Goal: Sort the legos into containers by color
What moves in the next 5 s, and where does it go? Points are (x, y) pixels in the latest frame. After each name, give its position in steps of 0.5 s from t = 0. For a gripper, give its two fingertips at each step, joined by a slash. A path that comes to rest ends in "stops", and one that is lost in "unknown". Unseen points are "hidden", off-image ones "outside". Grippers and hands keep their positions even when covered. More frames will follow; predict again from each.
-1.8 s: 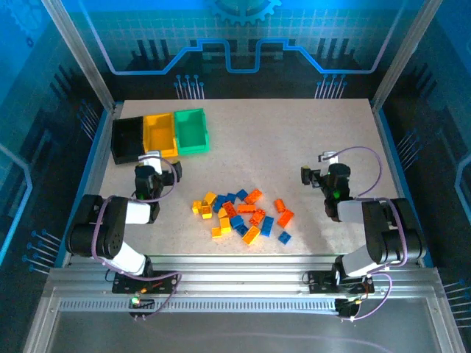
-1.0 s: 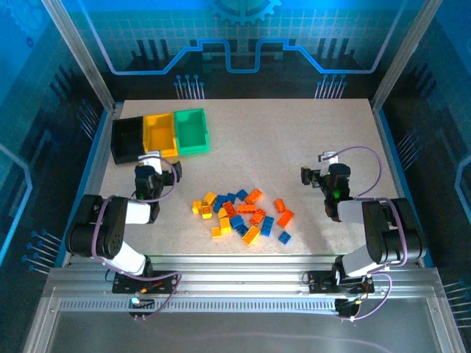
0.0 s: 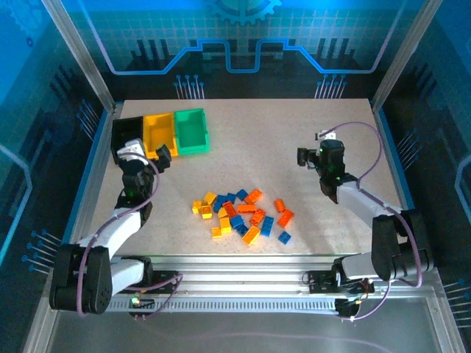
black bin: (128, 140) (128, 140) (128, 140) (128, 140) (130, 142) (166, 143) (186, 150) (204, 157) stops
yellow bin: (160, 136) (160, 136) (160, 136) (160, 136) (163, 137) (199, 142) (220, 151) (238, 158) stops
green bin: (191, 132) (191, 132) (191, 132) (191, 132) (194, 131) (230, 142) (252, 151) (271, 159) stops
robot's left gripper: (134, 153)/(159, 145) (134, 150)/(151, 132) (155, 133)/(176, 125) (164, 135)/(180, 132) (175, 138)/(180, 138) (211, 147)/(216, 147) (240, 155)/(245, 155) (250, 163)/(256, 163) (244, 164)/(264, 163) (227, 162)/(253, 160) (197, 183)/(223, 180)
robot's right gripper: (305, 149)/(331, 149) (290, 145)/(314, 148) (306, 148)/(330, 157) (302, 145)/(325, 152) (302, 140)/(323, 147) (302, 144)/(325, 151) (301, 149)/(325, 156) (302, 157)/(324, 165) (299, 158)/(321, 165) (288, 160)/(305, 166) (270, 195)/(286, 194)

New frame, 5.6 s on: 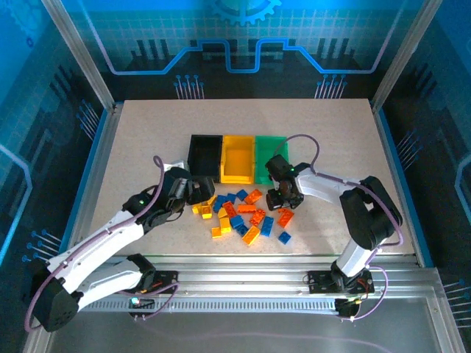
small orange brick: (281, 206) hidden hidden (274, 161) stops
small blue brick: (284, 238) (284, 238) (284, 238) (284, 238) (284, 238) (284, 238) (284, 238) (288, 238) hidden hidden (241, 163)
robot's left gripper: (183, 190)/(208, 184) (181, 193)/(205, 186) (176, 201)/(200, 192) (173, 203)/(197, 194) (171, 204)/(196, 195) (170, 207)/(194, 198) (169, 210)/(193, 201) stops
robot's right gripper: (273, 206)/(286, 203) (276, 200)/(283, 199) (271, 156)/(279, 155) (265, 152)/(282, 152) (272, 179)/(292, 179) (275, 234)/(295, 234) (275, 239)/(295, 237) (282, 239)/(295, 237) (274, 215)/(284, 213) (232, 163)/(242, 161) (228, 159)/(245, 156)

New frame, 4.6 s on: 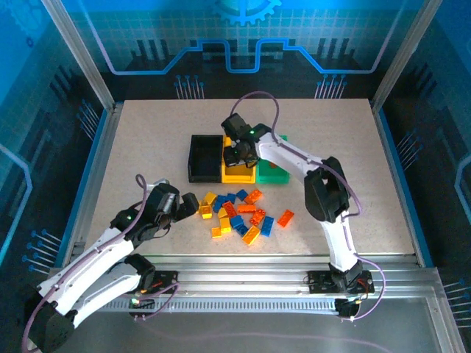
small yellow brick: (197, 207) (197, 207) hidden hidden (195, 196) (200, 185) (207, 167) (214, 149) stops
long orange brick: (286, 218) (286, 218) (286, 218) (286, 218) (286, 218) (286, 218) (286, 218) (286, 218) (286, 218) (289, 219) (284, 189)
robot's left gripper: (168, 212)/(192, 201) (170, 211)/(192, 203) (183, 205)/(202, 200) (186, 205)/(199, 200) (187, 204)/(194, 202) (198, 150)/(205, 148) (201, 147)/(214, 144) (201, 148)/(227, 141) (183, 192)/(207, 185) (180, 199)/(204, 192) (179, 203)/(203, 196)
robot's right gripper: (230, 161)/(240, 159) (228, 157)/(245, 154) (240, 165)/(258, 162) (246, 164)/(263, 162) (250, 164)/(267, 163) (258, 168)/(276, 168) (268, 181)/(286, 181) (278, 204)/(297, 208) (280, 213)/(296, 219) (286, 217)/(294, 219) (281, 190)/(289, 190)

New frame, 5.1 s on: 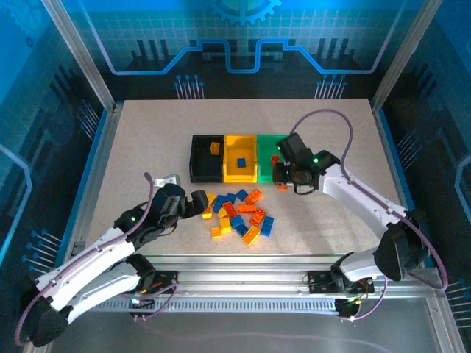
long orange brick: (283, 181) (270, 159) (267, 163) hidden hidden (267, 163) stops
small yellow brick: (207, 212) (207, 212) (207, 212) (207, 212) hidden hidden hidden hidden hidden (205, 158) (205, 158)
robot's left gripper: (178, 204)/(202, 197) (175, 209)/(199, 201) (174, 211)/(199, 203) (192, 209)/(211, 206) (200, 211)/(210, 210) (202, 180)/(209, 178) (203, 147)/(210, 146) (202, 149)/(215, 147) (203, 161)/(228, 156) (187, 200)/(211, 194) (185, 203)/(209, 197)
robot's right gripper: (278, 177)/(287, 177) (265, 152)/(274, 152) (261, 149)/(278, 149) (261, 166)/(279, 167) (263, 163)/(281, 164) (266, 170)/(284, 170) (269, 175)/(287, 175) (270, 180)/(287, 181) (268, 201)/(285, 203) (259, 220)/(277, 220) (268, 225)/(283, 225)

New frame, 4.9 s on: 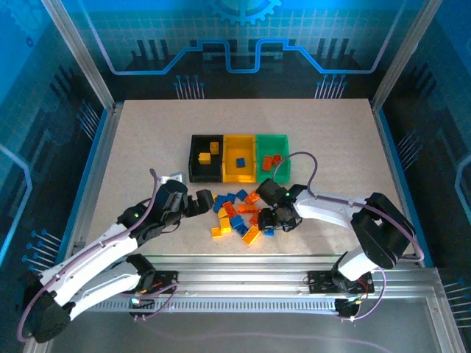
long blue brick: (269, 227) (280, 226) (265, 196) (238, 154) (234, 164) stops
robot's left gripper: (185, 202)/(209, 196) (184, 203)/(208, 197) (182, 206)/(206, 200) (178, 212)/(203, 205) (178, 214)/(203, 208) (199, 221)/(221, 221) (205, 231)/(225, 236) (199, 227)/(215, 229) (197, 227)/(211, 228) (200, 226)/(208, 227) (197, 185)/(205, 184)
robot's right gripper: (264, 226)/(281, 225) (274, 225)/(286, 225) (260, 195)/(268, 195) (233, 154)/(241, 153) (230, 152)/(245, 151) (241, 159)/(257, 159) (253, 163)/(270, 164) (254, 160)/(270, 161) (255, 161)/(271, 162) stops

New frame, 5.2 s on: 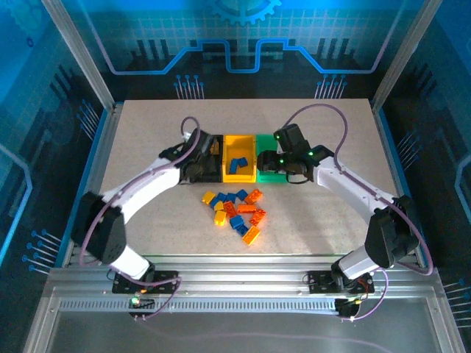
long yellow brick: (251, 235) (251, 235) (252, 235) (255, 235) (257, 235) hidden hidden hidden hidden (202, 163) (200, 163)
robot's left gripper: (199, 164)/(207, 162) (200, 149)/(219, 145) (205, 162)/(231, 160) (183, 201)/(208, 196) (182, 204)/(207, 199) (180, 205)/(206, 201) (179, 208)/(204, 203) (175, 210)/(201, 204) (171, 218)/(195, 209) (171, 219)/(196, 211) (196, 217)/(216, 215)
robot's right gripper: (261, 163)/(278, 165) (265, 174)/(282, 176) (256, 198)/(273, 198) (242, 238)/(261, 230) (259, 240)/(278, 232) (251, 235)/(269, 229) (254, 235)/(263, 231) (256, 214)/(264, 211) (203, 162)/(211, 160) (194, 157)/(210, 154) (221, 158)/(237, 155)

